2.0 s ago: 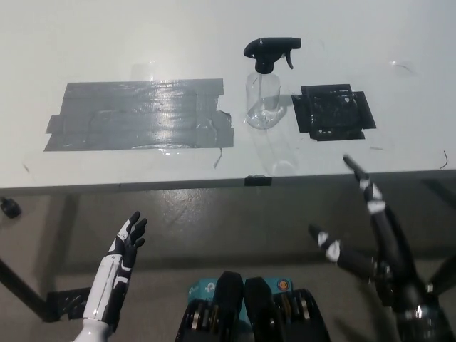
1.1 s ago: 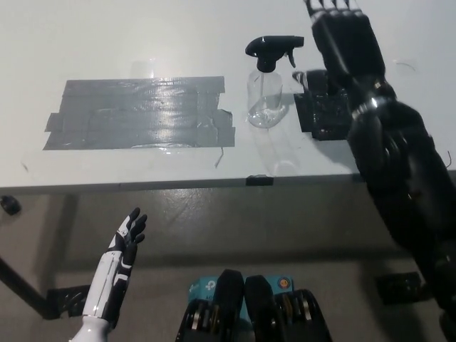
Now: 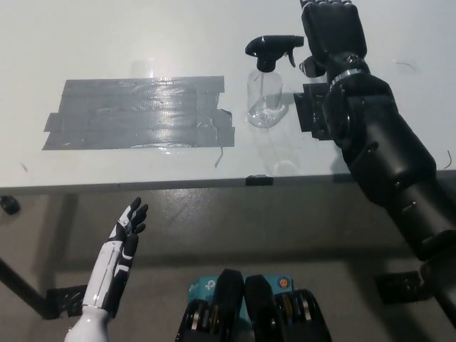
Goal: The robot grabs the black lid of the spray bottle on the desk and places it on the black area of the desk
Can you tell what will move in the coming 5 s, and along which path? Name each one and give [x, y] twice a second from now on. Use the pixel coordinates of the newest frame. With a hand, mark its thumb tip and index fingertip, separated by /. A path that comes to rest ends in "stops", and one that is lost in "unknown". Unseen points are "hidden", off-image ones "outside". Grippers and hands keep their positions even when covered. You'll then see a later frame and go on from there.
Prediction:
black spray lid with dip tube: [271, 53] [271, 53] [271, 53] [271, 53] [271, 53] [271, 52] [266, 40] [259, 4] hidden hidden [359, 78]
left robot hand: [134, 235]/[139, 199] [138, 235]/[143, 198] [139, 233]/[144, 196] [141, 229]/[146, 192] [141, 229]/[146, 192] [142, 229]/[146, 192] [143, 228]/[148, 191] stops
right robot hand: [301, 67]/[296, 0] [299, 83]/[291, 3] [299, 80]/[291, 1] [285, 69]/[280, 0] [281, 71]/[276, 0] [282, 68]/[279, 5] [281, 40]/[283, 19] [274, 4]/[274, 0] outside outside [351, 91]/[358, 60]

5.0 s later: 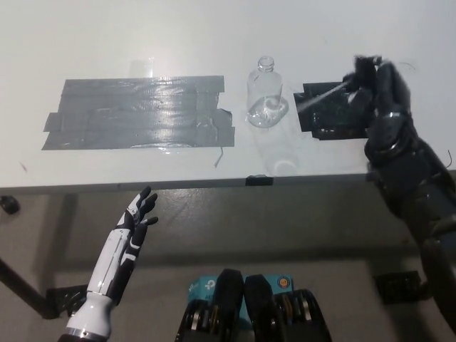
black spray lid with dip tube: [359, 78] [350, 105] [349, 111] stops
left robot hand: [143, 224]/[149, 187] [160, 227]/[148, 187] [164, 217]/[149, 176] [158, 200]/[151, 162] [149, 191]/[153, 155] [147, 205]/[151, 172] [145, 219]/[149, 187] [144, 222]/[149, 190] [144, 224]/[148, 193] [144, 225]/[149, 193] [151, 228]/[156, 197]
right robot hand: [351, 91]/[358, 60] [341, 116]/[356, 69] [330, 57]/[350, 9] [338, 47]/[377, 0] [333, 168]/[364, 74] [323, 234]/[345, 143] [314, 263]/[334, 177] [312, 266]/[331, 180] [309, 268]/[327, 181] [306, 268]/[323, 184] [298, 276]/[311, 190]

